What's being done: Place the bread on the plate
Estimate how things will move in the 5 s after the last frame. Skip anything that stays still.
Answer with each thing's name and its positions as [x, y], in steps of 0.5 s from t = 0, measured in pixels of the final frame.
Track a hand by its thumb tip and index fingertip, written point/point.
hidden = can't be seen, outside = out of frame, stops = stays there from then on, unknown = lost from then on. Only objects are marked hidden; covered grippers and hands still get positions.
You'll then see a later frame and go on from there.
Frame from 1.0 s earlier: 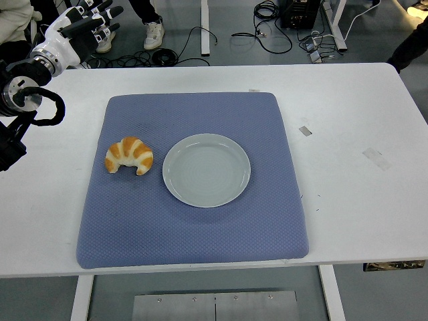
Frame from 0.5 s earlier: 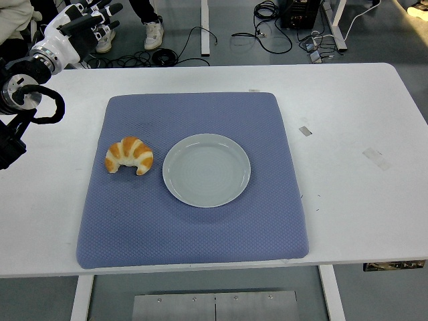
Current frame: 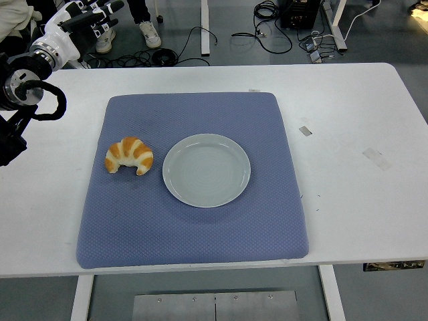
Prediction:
white and black robot hand: [124, 3]/[104, 0] [129, 1]/[107, 0] [140, 17]/[117, 0] [138, 45]/[121, 2] [124, 94]/[121, 37] [128, 142]/[138, 88] [124, 162]/[138, 109] [122, 176]/[137, 125] [128, 178]/[141, 128] [129, 172]/[141, 140] [130, 165]/[140, 144]

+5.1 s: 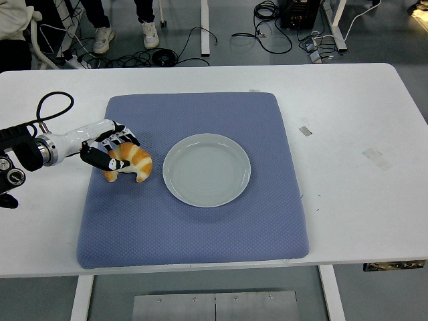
golden striped croissant: [128, 160] [150, 138] [191, 147] [216, 159] stops
white and black robot hand: [130, 164]/[140, 144] [151, 141]/[161, 121] [193, 150]/[204, 131] [218, 162]/[229, 143] [217, 164]/[229, 141] [216, 157]/[228, 115] [214, 122]/[218, 71] [197, 72]/[189, 24] [150, 35]/[132, 1] [127, 23]/[111, 3] [120, 41]/[107, 30]

